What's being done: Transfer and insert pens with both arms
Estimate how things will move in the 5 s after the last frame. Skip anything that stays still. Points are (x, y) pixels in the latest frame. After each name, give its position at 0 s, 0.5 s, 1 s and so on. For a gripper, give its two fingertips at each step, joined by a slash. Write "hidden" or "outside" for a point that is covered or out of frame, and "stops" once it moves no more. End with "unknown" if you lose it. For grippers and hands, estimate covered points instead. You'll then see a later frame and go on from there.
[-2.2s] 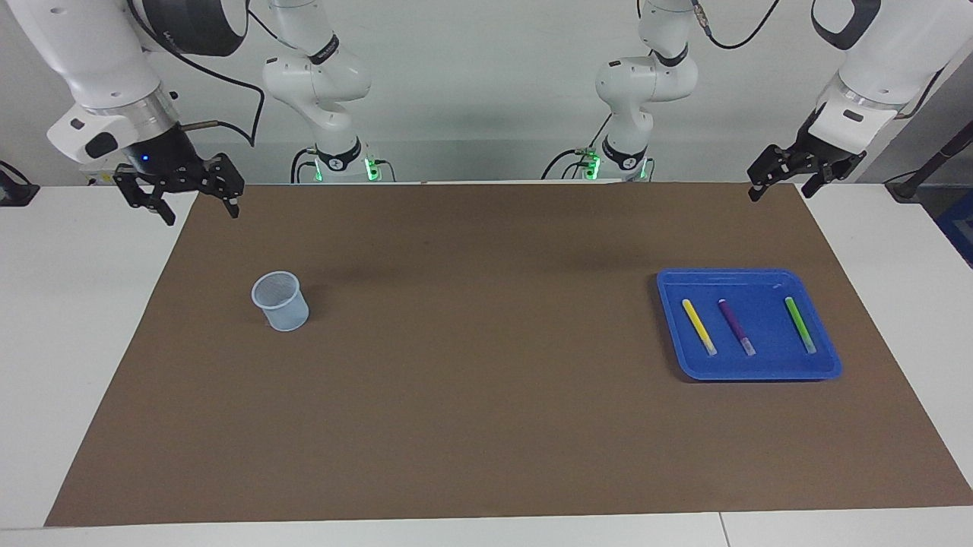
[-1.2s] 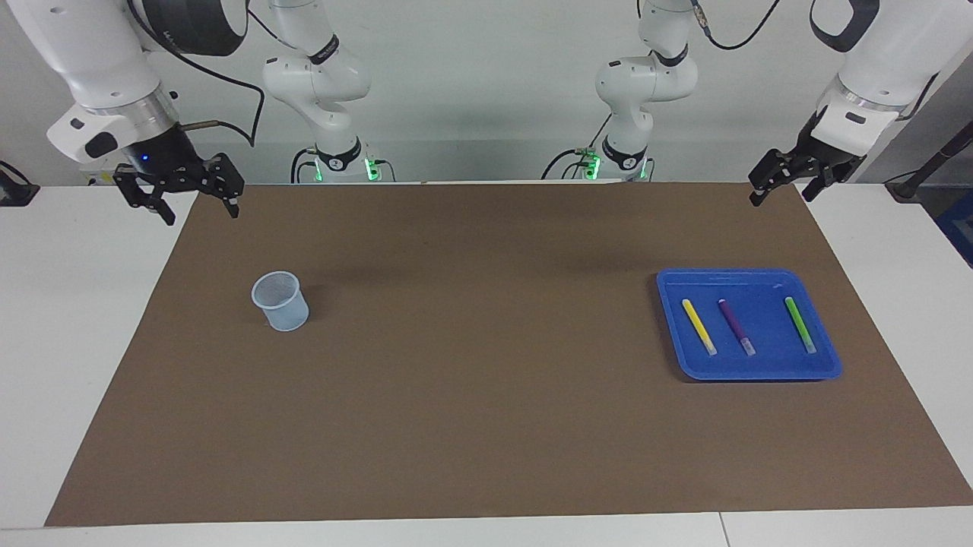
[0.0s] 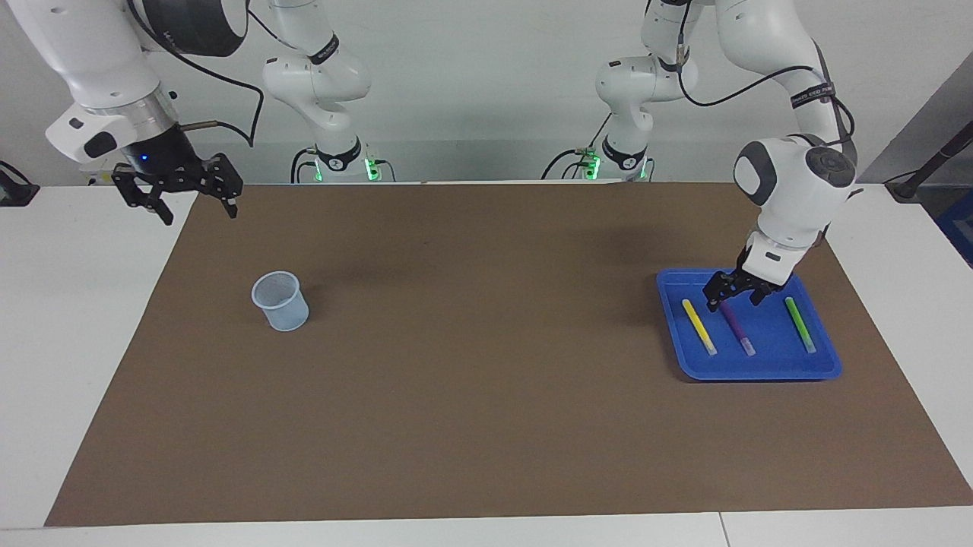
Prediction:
yellow pen: (699, 327) (699, 327) (699, 327) (701, 325) (711, 314) (700, 282) (659, 247) (582, 225) (519, 221) (478, 219) (468, 219)
robot's left gripper: (713, 310)/(753, 303) (686, 334)/(720, 324) (690, 335)/(718, 327) (700, 334)/(707, 332) (709, 324)/(716, 322) (720, 290)/(725, 286) (664, 254)/(668, 249) (584, 234)/(586, 228) (521, 229)/(521, 223) (481, 226)/(479, 220) (475, 227)/(472, 221)
robot's right gripper: (172, 221)/(231, 215) (171, 221)/(231, 215) (168, 221)/(228, 215) (169, 221)/(229, 215) (171, 221)/(231, 215) (172, 221)/(232, 215) (195, 224)/(253, 214) (272, 225)/(321, 207) (349, 231)/(391, 205) (407, 229)/(445, 199) (429, 229)/(460, 204)

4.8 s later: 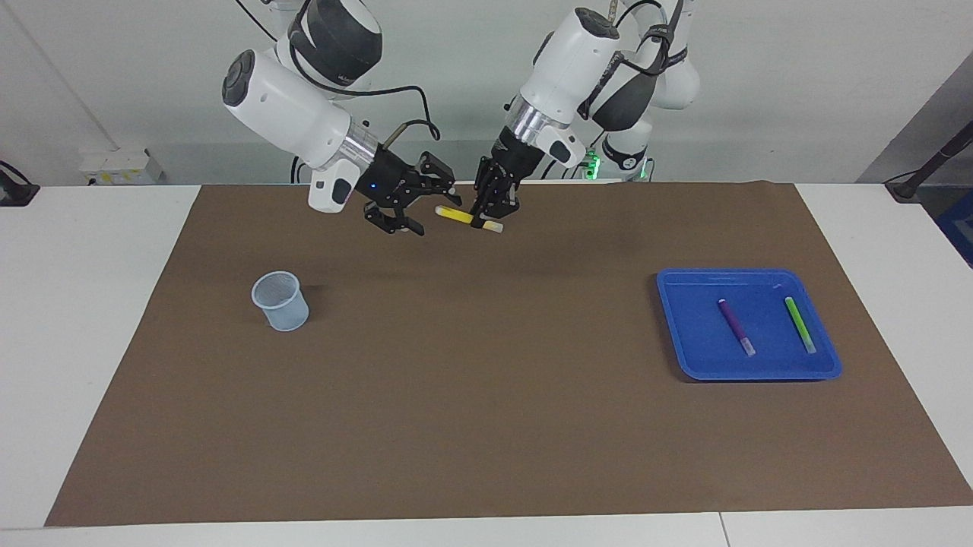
yellow pen: (468, 219) (468, 220) (468, 220) (468, 222) (445, 232) (391, 243) (338, 246) (290, 250) (278, 262) (274, 276) (274, 284)
robot's left gripper: (475, 227)/(472, 221) (475, 227)/(472, 221) (474, 229)/(472, 223) (474, 229)/(471, 222) (502, 236)/(491, 206) (578, 249)/(574, 217) (677, 239)/(687, 214) (733, 235)/(768, 223) (754, 270)/(797, 263) (741, 321)/(782, 316) (736, 333)/(775, 329)
robot's right gripper: (424, 231)/(458, 203) (437, 226)/(459, 209) (449, 219)/(458, 211) (450, 219)/(458, 211) (433, 225)/(440, 219) (379, 237)/(388, 233) (326, 240)/(336, 237) (282, 244)/(293, 241) (262, 253)/(272, 250) (262, 267)/(272, 264) (264, 270)/(274, 268)

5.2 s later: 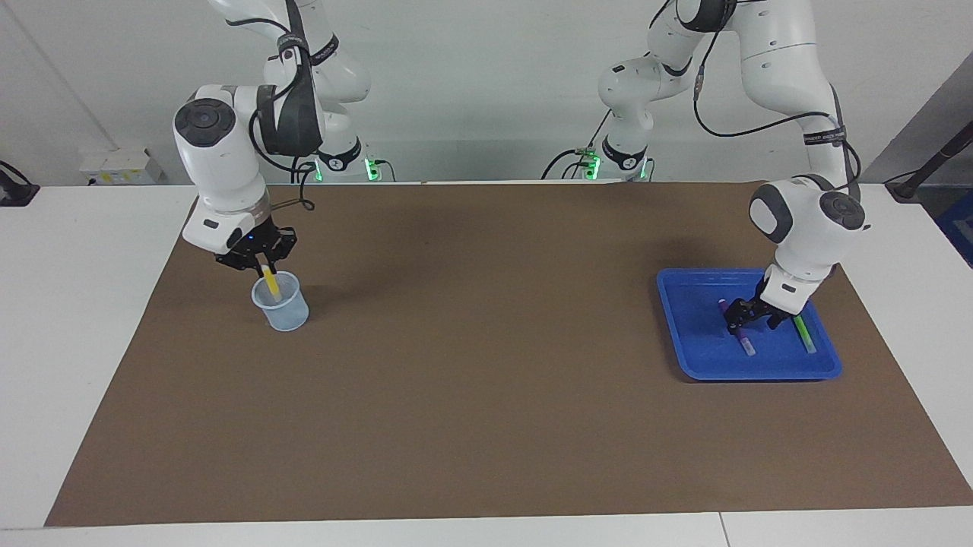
purple pen: (736, 327) (736, 327) (739, 320) (735, 302) (692, 270) (616, 244) (525, 223) (482, 223) (459, 220) stops
robot's left gripper: (734, 333)/(771, 327) (735, 335)/(753, 331) (738, 334)/(745, 333) (737, 310)/(743, 308) (703, 275)/(708, 271) (615, 253)/(619, 248) (524, 232)/(526, 227) (485, 233)/(485, 228) (460, 229)/(459, 224) stops
robot's right gripper: (262, 274)/(272, 271) (264, 280)/(273, 278) (247, 282)/(281, 273) (238, 280)/(287, 267) (244, 269)/(292, 255) (291, 261)/(336, 241) (344, 253)/(383, 227) (387, 241)/(422, 210) (412, 238)/(446, 204) (429, 231)/(457, 202) (443, 221)/(451, 214)

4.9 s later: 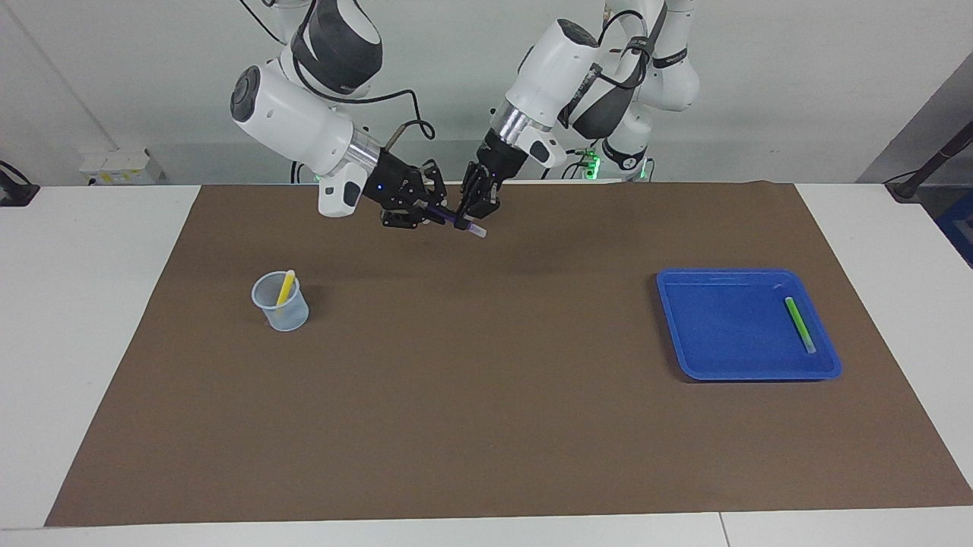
purple pen: (453, 219) (453, 219) (445, 223) (403, 240) (349, 252) (303, 259) (280, 268) (273, 279) (272, 286) (275, 296) (282, 296)
robot's left gripper: (458, 228)/(456, 223) (458, 229)/(456, 222) (502, 248)/(495, 218) (600, 247)/(613, 220) (694, 246)/(726, 231) (748, 249)/(791, 243) (769, 290)/(817, 288) (778, 317)/(823, 315) (772, 330)/(816, 329) stops
robot's right gripper: (443, 222)/(452, 213) (444, 221)/(451, 213) (439, 221)/(447, 214) (398, 240)/(406, 234) (332, 253)/(341, 249) (292, 258)/(302, 254) (271, 264)/(281, 261) (265, 274)/(275, 271) (266, 280)/(276, 277) (266, 293)/(275, 291) (253, 296)/(285, 287)

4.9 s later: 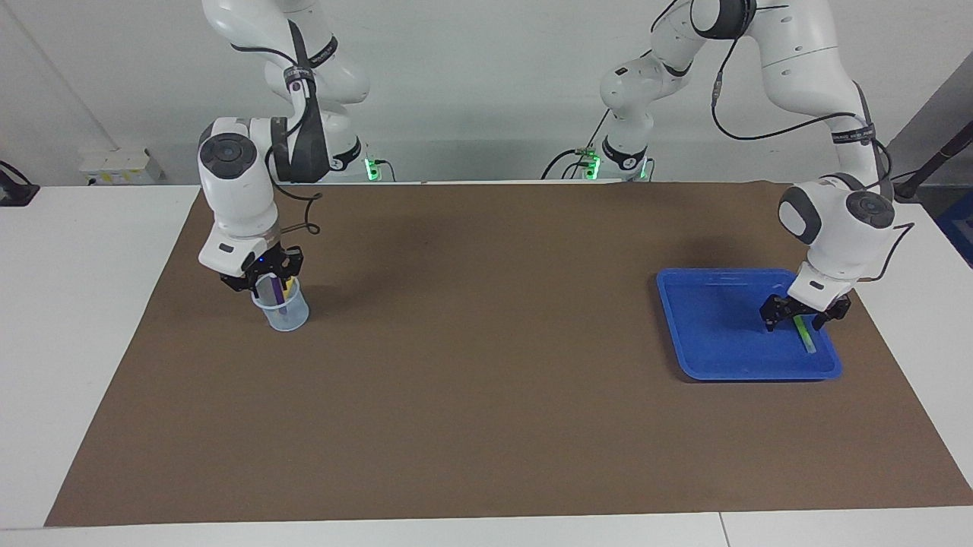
green pen: (800, 325) (800, 325) (800, 325) (800, 325) (800, 325) (799, 325) (797, 325) (792, 325) (786, 324) (781, 320) (751, 294)
robot's left gripper: (773, 329)/(816, 328) (770, 329)/(813, 327) (768, 329)/(810, 326) (768, 329)/(810, 326) (766, 330)/(808, 327) (767, 331)/(805, 328) (770, 331)/(804, 328) (777, 331)/(799, 329) (784, 331)/(791, 330) (777, 326)/(784, 324) (757, 299)/(762, 296)
robot's right gripper: (258, 295)/(281, 289) (244, 295)/(291, 282) (234, 273)/(285, 261) (257, 251)/(308, 236) (287, 246)/(335, 227) (304, 241)/(350, 220) (315, 238)/(361, 214) (316, 238)/(362, 214) stops

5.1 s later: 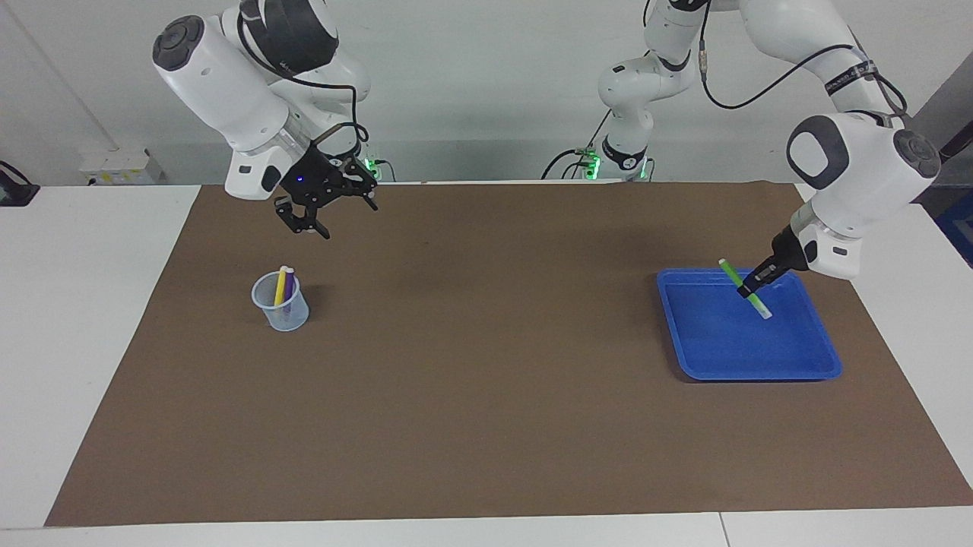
green pen: (745, 289) (673, 276) (606, 256) (542, 242) (504, 231) (496, 228) (493, 227) stops
robot's left gripper: (745, 295)/(750, 291) (675, 283)/(678, 277) (611, 263)/(612, 256) (539, 248)/(538, 241) (503, 237)/(501, 230) (499, 235)/(497, 228) (498, 235)/(496, 228) (490, 230)/(489, 224) (489, 229)/(487, 223) (489, 229)/(488, 223) (490, 233)/(485, 213)
robot's right gripper: (329, 235)/(373, 209) (368, 228)/(411, 201) (405, 225)/(445, 195) (447, 224)/(483, 192) (461, 226)/(495, 197) (476, 223)/(489, 212) (484, 216)/(486, 215) (467, 230)/(493, 208) (475, 226)/(487, 217) stops

